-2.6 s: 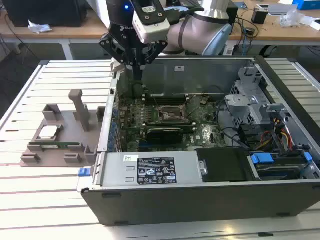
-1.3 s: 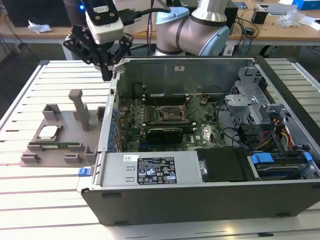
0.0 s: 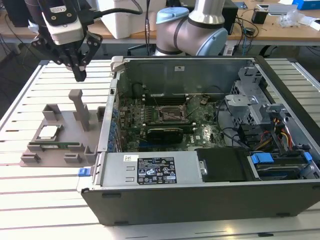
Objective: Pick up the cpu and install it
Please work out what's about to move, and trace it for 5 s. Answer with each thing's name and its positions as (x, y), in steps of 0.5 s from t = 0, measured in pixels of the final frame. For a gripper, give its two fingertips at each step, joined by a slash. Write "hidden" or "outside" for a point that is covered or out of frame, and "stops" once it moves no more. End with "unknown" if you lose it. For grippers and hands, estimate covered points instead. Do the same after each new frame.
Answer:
black two-finger gripper: (79, 82)/(82, 81) (70, 82)/(74, 81) (61, 82)/(65, 81) (53, 82)/(57, 82) (45, 82)/(48, 82) (38, 82)/(42, 82) (33, 83)/(36, 82) (27, 83)/(31, 82) (22, 83)/(25, 82) (17, 83)/(20, 83) (13, 83)/(16, 83)

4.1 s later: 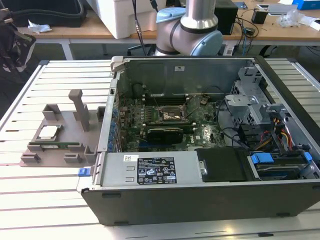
black two-finger gripper: (21, 83)/(24, 83) (16, 83)/(19, 83) (13, 83)/(16, 83) (11, 83)/(15, 83) (10, 83)/(14, 83) (7, 83)/(17, 83) (2, 84)/(22, 83) (1, 85)/(26, 83) (2, 86)/(28, 84) (5, 88)/(30, 87) (8, 91)/(33, 90)

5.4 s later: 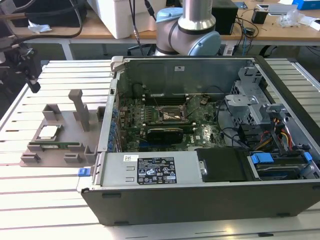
black two-finger gripper: (10, 94)/(35, 92) (13, 97)/(38, 96) (17, 100)/(40, 99) (21, 101)/(42, 101) (21, 103)/(43, 102) (22, 105)/(44, 104) (24, 107)/(46, 106) (25, 110)/(47, 108) (27, 112)/(48, 110) (28, 113)/(48, 112) (29, 115)/(49, 113)

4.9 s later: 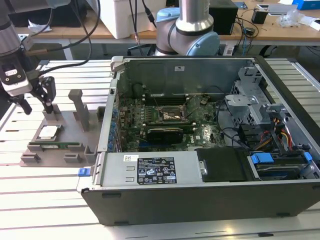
black two-finger gripper: (29, 115)/(49, 113) (29, 116)/(50, 114) (30, 117)/(50, 115) (31, 118)/(51, 117) (32, 119)/(52, 118) (33, 121)/(53, 120) (34, 123)/(54, 122) (36, 126)/(55, 124) (37, 128)/(56, 126) (37, 130)/(55, 129) (38, 132)/(56, 131)

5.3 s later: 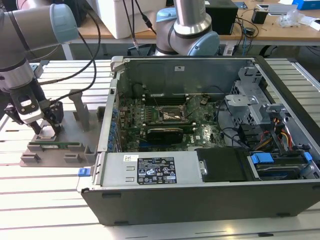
silver square CPU: (48, 132) (48, 132) (48, 132) (48, 132) (47, 130) (44, 126) (42, 123) (41, 121) (39, 118) (37, 115) (35, 112)
black two-finger gripper: (38, 134)/(57, 133) (39, 134)/(57, 133) (39, 135)/(57, 133) (39, 135)/(57, 134) (38, 133)/(55, 132) (35, 129)/(53, 128) (33, 126)/(52, 125) (31, 123)/(50, 122) (30, 120)/(48, 119) (28, 117)/(47, 116) (26, 114)/(45, 113)

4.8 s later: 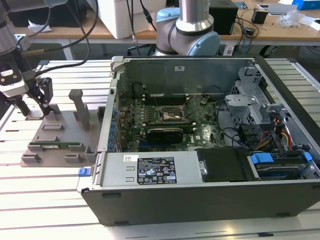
silver square CPU: (36, 113) (34, 111) (32, 108) (31, 105) (29, 103) (26, 99) (23, 94) (19, 87) (13, 78) (7, 66) (3, 59)
black two-finger gripper: (26, 116)/(46, 115) (24, 113)/(44, 112) (22, 110)/(43, 109) (20, 107)/(41, 106) (18, 104)/(40, 104) (16, 101)/(38, 100) (13, 96)/(35, 95) (7, 88)/(31, 87) (3, 79)/(27, 78) (1, 68)/(21, 67) (0, 61)/(18, 61)

